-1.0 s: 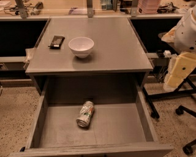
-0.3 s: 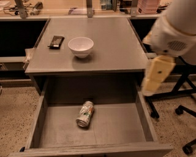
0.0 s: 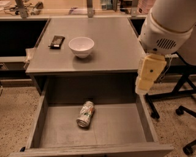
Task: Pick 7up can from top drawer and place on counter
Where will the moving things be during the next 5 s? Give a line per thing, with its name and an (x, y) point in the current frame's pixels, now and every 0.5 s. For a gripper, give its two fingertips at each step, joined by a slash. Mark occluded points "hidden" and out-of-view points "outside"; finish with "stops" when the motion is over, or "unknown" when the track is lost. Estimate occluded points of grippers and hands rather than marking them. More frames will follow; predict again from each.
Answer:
robot gripper with yellow fingers: (138, 39)/(140, 93) (130, 44)/(136, 96) (109, 65)/(126, 107) (104, 65)/(125, 106) (93, 75)/(123, 107) (84, 84)/(122, 108) (78, 87)/(115, 109) (72, 94)/(108, 112) (65, 108)/(103, 117) (68, 115)/(99, 120) (72, 119)/(93, 122)

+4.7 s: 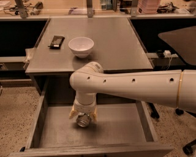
silver 7up can: (85, 114) (84, 113) (89, 103) (96, 90) (104, 79) (106, 76) (107, 66) (114, 56) (120, 54) (125, 55) (126, 55)
robot gripper with yellow fingers: (70, 118)/(96, 121) (72, 119)/(91, 122) (78, 107)/(95, 113) (87, 91)/(103, 98) (96, 77)/(112, 85) (98, 74)/(114, 82) (101, 61)/(116, 72) (108, 52)/(123, 63) (113, 53)/(128, 61) (117, 56)/(132, 62) (117, 58)/(133, 65)

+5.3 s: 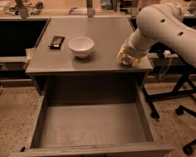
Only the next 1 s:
robot gripper with yellow fingers: (118, 59)/(133, 66) (112, 51)/(145, 65) (113, 39)/(152, 60)

